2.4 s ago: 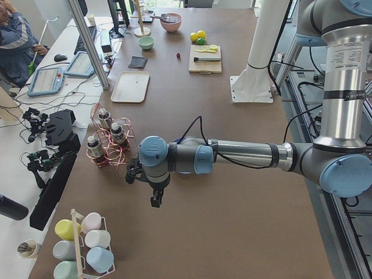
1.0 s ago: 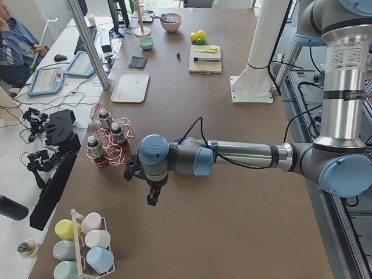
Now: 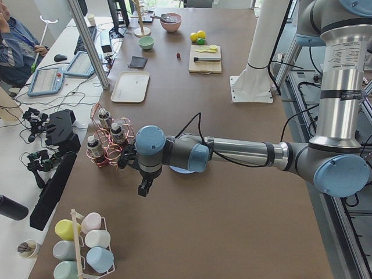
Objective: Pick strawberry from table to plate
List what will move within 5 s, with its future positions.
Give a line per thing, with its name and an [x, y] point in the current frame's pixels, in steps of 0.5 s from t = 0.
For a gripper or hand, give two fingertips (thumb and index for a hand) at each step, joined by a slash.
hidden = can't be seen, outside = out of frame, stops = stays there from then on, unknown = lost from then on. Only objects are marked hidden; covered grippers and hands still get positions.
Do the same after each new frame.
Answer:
blue plate: [186, 155] [186, 155] [186, 155] [186, 155] [186, 155] [186, 155] [186, 155] [183, 147] [175, 131] [173, 114] [175, 97]
hand on the left: [2, 16]/[1, 13] [2, 16]/[1, 13] [3, 16]/[1, 13] [3, 16]/[1, 13] [4, 14]/[1, 11] [4, 13]/[1, 9] [4, 14]/[1, 11] [10, 18]/[10, 15] [23, 23]/[25, 22] [30, 33]/[33, 33] [34, 45]/[37, 47]
robot's left gripper: [146, 191]/[155, 172] [138, 168]/[148, 149] [144, 173]/[153, 155] [158, 179]/[166, 163] [168, 177]/[175, 163] [171, 174]/[175, 166] [173, 173]/[176, 166] [176, 170]/[176, 169] [169, 152]/[169, 151] [160, 128]/[160, 127] [165, 107]/[165, 106]
robot's right gripper: [185, 7]/[183, 2] [180, 7]/[179, 1] [177, 18]/[177, 13] [176, 26]/[176, 21] stops

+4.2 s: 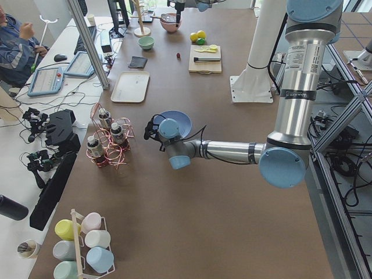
blue plate: [173, 125] [174, 108] [175, 92] [177, 87] stops
hand on the left: [27, 24]/[31, 24] [31, 37]/[35, 38] [36, 50]/[38, 52] [38, 54]/[41, 57] stops
robot's left gripper: [164, 143]/[164, 142] [160, 120]/[160, 120] [168, 102]/[168, 102] [172, 98]/[172, 98] [168, 101]/[170, 94] [154, 118]/[159, 104] [146, 141]/[153, 125] [147, 146]/[154, 130] stops
robot's right gripper: [176, 27]/[177, 22] [177, 27]/[177, 22] [177, 27]/[177, 22] [177, 28]/[177, 23] [174, 35]/[175, 30] [174, 46]/[175, 41] [175, 51]/[176, 46] [177, 56]/[178, 51] [178, 58]/[178, 53] [177, 57]/[178, 55] [174, 58]/[174, 56]

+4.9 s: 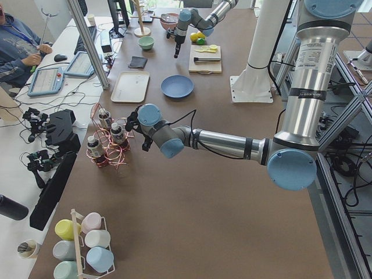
red strawberry: [176, 56] [177, 63] [177, 70] [180, 79] [180, 85] [177, 86] [175, 86] stops
robot's left gripper: [148, 147]/[155, 131] [148, 148]/[155, 133] [141, 159]/[149, 143] [133, 177]/[143, 159] [132, 181]/[142, 162] [132, 181]/[143, 163] [133, 181]/[143, 163] [134, 182]/[144, 163] [133, 182]/[143, 163] [133, 189]/[144, 170] [136, 198]/[147, 177]
robot's right gripper: [175, 57]/[176, 55] [170, 61]/[171, 59] [174, 70]/[175, 68] [179, 81]/[180, 79] [179, 87]/[180, 84] [175, 86]/[176, 84] [174, 87]/[175, 85] [174, 87]/[175, 85] [171, 86]/[174, 79] [165, 71]/[168, 64] [163, 50]/[164, 43]

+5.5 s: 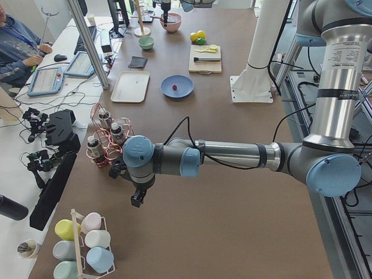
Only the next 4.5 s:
reacher stick with green handle: [42, 41] [42, 41] [42, 41] [42, 41] [41, 42] [41, 42] [42, 41] [43, 41] [46, 39] [50, 37]
hand on the left: [39, 56]/[42, 58] [39, 56]/[43, 58] [39, 56]/[43, 58] [39, 56]/[43, 58] [39, 56]/[42, 59] [37, 57]/[40, 60] [33, 60]/[37, 63] [29, 62]/[34, 67] [27, 59]/[33, 63] [27, 55]/[31, 58]
hand on the right: [41, 45]/[38, 48] [41, 45]/[38, 48] [41, 45]/[38, 48] [41, 45]/[38, 48] [41, 45]/[38, 48] [41, 45]/[38, 47] [40, 43]/[40, 45] [39, 42]/[42, 43] [42, 40]/[45, 42] [45, 38]/[48, 40]
robot's left gripper: [141, 202]/[151, 181] [147, 208]/[156, 186] [150, 211]/[159, 189] [154, 211]/[161, 189] [156, 212]/[162, 190] [157, 213]/[163, 191] stops
robot's right gripper: [165, 26]/[165, 20] [174, 10]/[173, 4] [180, 8]/[179, 2] [181, 8]/[180, 2] [182, 8]/[181, 3] [182, 8]/[182, 3] stops

